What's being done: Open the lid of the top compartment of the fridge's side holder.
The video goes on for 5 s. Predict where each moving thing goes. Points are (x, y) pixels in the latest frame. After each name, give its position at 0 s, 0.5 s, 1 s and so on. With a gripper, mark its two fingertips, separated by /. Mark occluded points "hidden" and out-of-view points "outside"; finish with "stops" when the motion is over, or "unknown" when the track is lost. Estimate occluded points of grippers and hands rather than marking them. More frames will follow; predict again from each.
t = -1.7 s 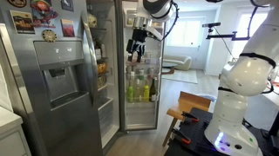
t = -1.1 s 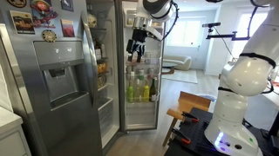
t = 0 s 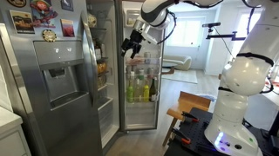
gripper: (131, 58)/(123, 56) (128, 54)/(120, 52) (130, 47)/(122, 46) (142, 41)/(135, 40) (144, 34)/(136, 32) (145, 35)/(137, 34) (143, 29)/(135, 28) (143, 29)/(135, 28) (141, 29)/(136, 29) (139, 29)/(139, 29) (139, 29)/(139, 29)

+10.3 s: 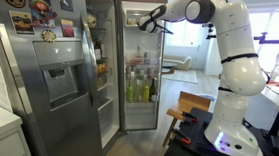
clear plastic compartment lid: (144, 18) (144, 18) (144, 18) (144, 18) (144, 16) (144, 13) (144, 10) stops
gripper: (140, 28)/(140, 28) (141, 27)/(141, 27) (141, 27)/(141, 27) (141, 27)/(141, 27) (139, 25)/(139, 25) (136, 16)/(136, 16) (142, 11)/(142, 11) (143, 12)/(143, 12) (143, 14)/(143, 14) (142, 16)/(142, 16) (142, 17)/(142, 17)

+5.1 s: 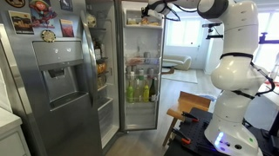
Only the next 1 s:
gripper: (142, 17)/(142, 17) (147, 22)/(146, 22) (156, 25)/(150, 23)

